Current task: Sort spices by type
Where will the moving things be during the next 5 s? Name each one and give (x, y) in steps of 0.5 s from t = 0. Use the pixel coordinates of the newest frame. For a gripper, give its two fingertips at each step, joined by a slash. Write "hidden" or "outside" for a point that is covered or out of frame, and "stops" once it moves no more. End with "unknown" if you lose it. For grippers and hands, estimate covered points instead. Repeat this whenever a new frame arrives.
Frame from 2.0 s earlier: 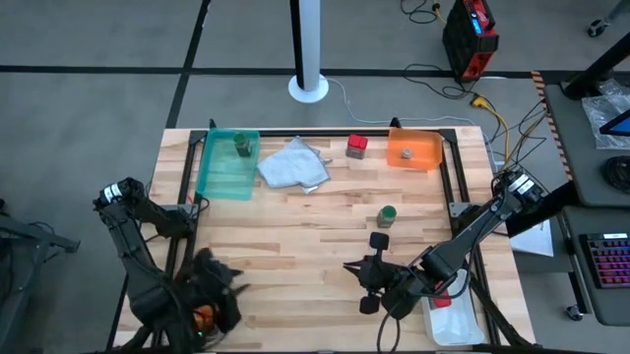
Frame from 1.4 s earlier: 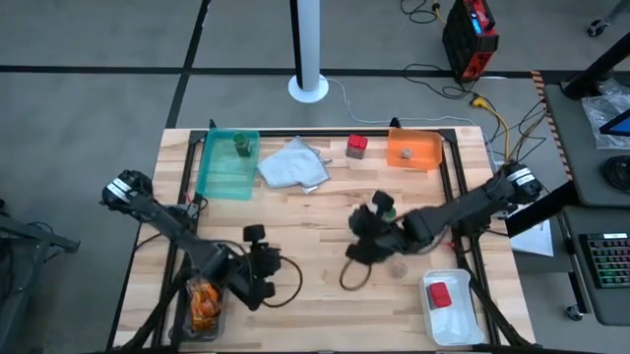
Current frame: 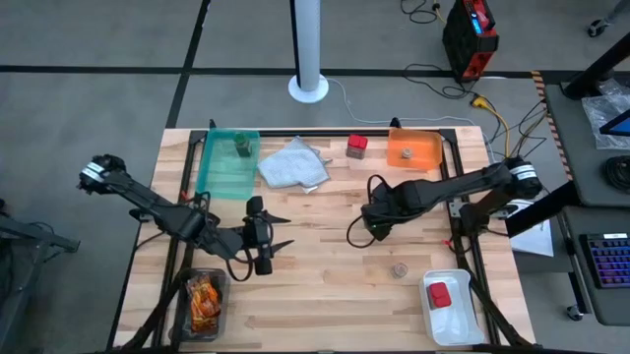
green-capped spice jar: hidden hidden hidden hidden (321, 227) (315, 226) (313, 235) (311, 244) (309, 252) (310, 252) (324, 248)
robot's left gripper: (291, 223)/(294, 240) (294, 224)/(296, 243) (298, 227)/(300, 246) (306, 230)/(310, 248) (308, 221)/(314, 240) (310, 222)/(314, 235) (316, 231)/(319, 244) (308, 237)/(307, 252) (311, 247)/(309, 263) (312, 247)/(310, 263) (311, 232)/(310, 261)
robot's right gripper: (382, 219)/(398, 205) (381, 217)/(397, 203) (379, 219)/(390, 211) (342, 226)/(350, 218) (319, 226)/(325, 218) (315, 227)/(321, 218) (320, 236)/(328, 214) (342, 255)/(346, 228) (311, 262)/(314, 233) (302, 259)/(304, 242) (320, 253)/(322, 238)

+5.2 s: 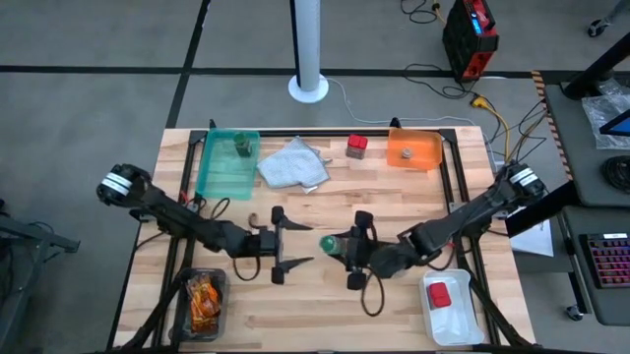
robot's left gripper: (312, 230)/(313, 257) (328, 225)/(329, 251) (331, 229)/(330, 252) (335, 235)/(334, 250) (327, 220)/(328, 235) (259, 153)/(269, 161) (231, 149)/(242, 153) (227, 154)/(238, 155) (232, 155)/(243, 156) stops
robot's right gripper: (329, 253)/(331, 238) (330, 250)/(332, 237) (329, 251)/(332, 237) (329, 251)/(332, 237) (328, 250)/(335, 225) (326, 240)/(335, 216) (326, 234)/(337, 213) stops

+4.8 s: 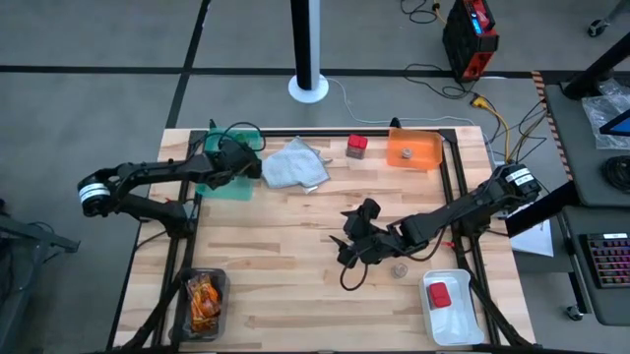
robot's left gripper: (229, 156)/(246, 159) (226, 154)/(244, 158) (230, 146)/(248, 153) (266, 186)/(277, 204) (261, 203)/(271, 223) (259, 199)/(270, 219) stops
robot's right gripper: (330, 235)/(341, 214) (331, 235)/(341, 215) (330, 234)/(341, 213) (328, 220)/(342, 203) (335, 221)/(350, 208) (377, 254)/(395, 243) (391, 274)/(410, 263) (393, 276)/(410, 265) (394, 276)/(411, 264) (391, 277)/(404, 269) (392, 275)/(400, 270)

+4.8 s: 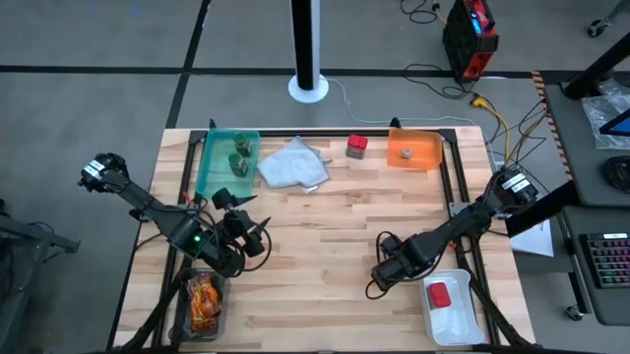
robot's right gripper: (393, 276)/(401, 271) (380, 248)/(389, 242) (374, 159)/(382, 155) (410, 134)/(420, 133) (418, 140)/(427, 139) (415, 148)/(424, 147) (413, 150)/(424, 149) (409, 136)/(424, 134) (368, 131)/(374, 122) (359, 144)/(365, 128) (356, 149)/(362, 133)

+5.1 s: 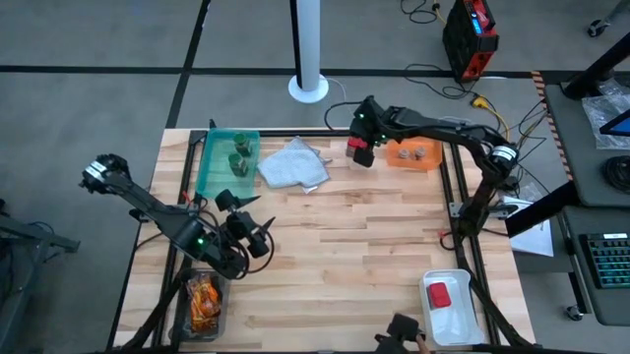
red-lidded spice container: (356, 147) (353, 147) (348, 152) (348, 157) (346, 162) (344, 170) hidden (346, 206) (345, 206) (340, 213) (332, 224)
robot's left gripper: (262, 197)/(274, 216) (265, 200)/(278, 219) (265, 199)/(278, 219) (265, 199)/(278, 218) (265, 200)/(278, 219) (269, 208)/(279, 228) (275, 218)/(284, 239) (289, 238)/(291, 246) (300, 227)/(300, 227) (303, 229)/(303, 229) (310, 249)/(310, 249)
robot's right gripper: (357, 149)/(363, 132) (354, 150)/(360, 136) (357, 149)/(359, 144) (357, 142)/(357, 142) (347, 156)/(347, 156) (346, 190)/(346, 190) (344, 201)/(344, 201) (359, 210)/(359, 210) (359, 198)/(359, 198) (353, 193)/(353, 193) (349, 222)/(349, 222)

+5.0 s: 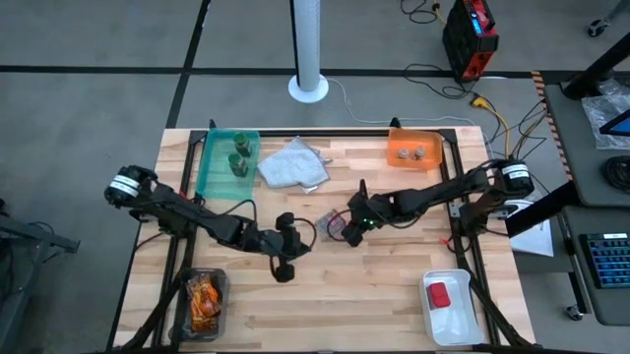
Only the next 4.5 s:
red-lidded spice container: (332, 224) (329, 224) (329, 223) (328, 225) (325, 229) stops
robot's left gripper: (310, 249)/(310, 249) (322, 235)/(322, 235) (325, 228)/(325, 228) (320, 233)/(320, 233) (313, 237)/(313, 237) (319, 238)/(319, 238) (308, 235)/(308, 235) (287, 226)/(287, 226) stops
robot's right gripper: (349, 222)/(349, 222) (349, 212)/(349, 212) (349, 208)/(349, 207) (346, 215)/(348, 212) (330, 220)/(338, 210) (329, 224)/(340, 210) (322, 231)/(333, 214) (315, 233)/(327, 217) (318, 240)/(329, 224) (325, 238)/(331, 229)

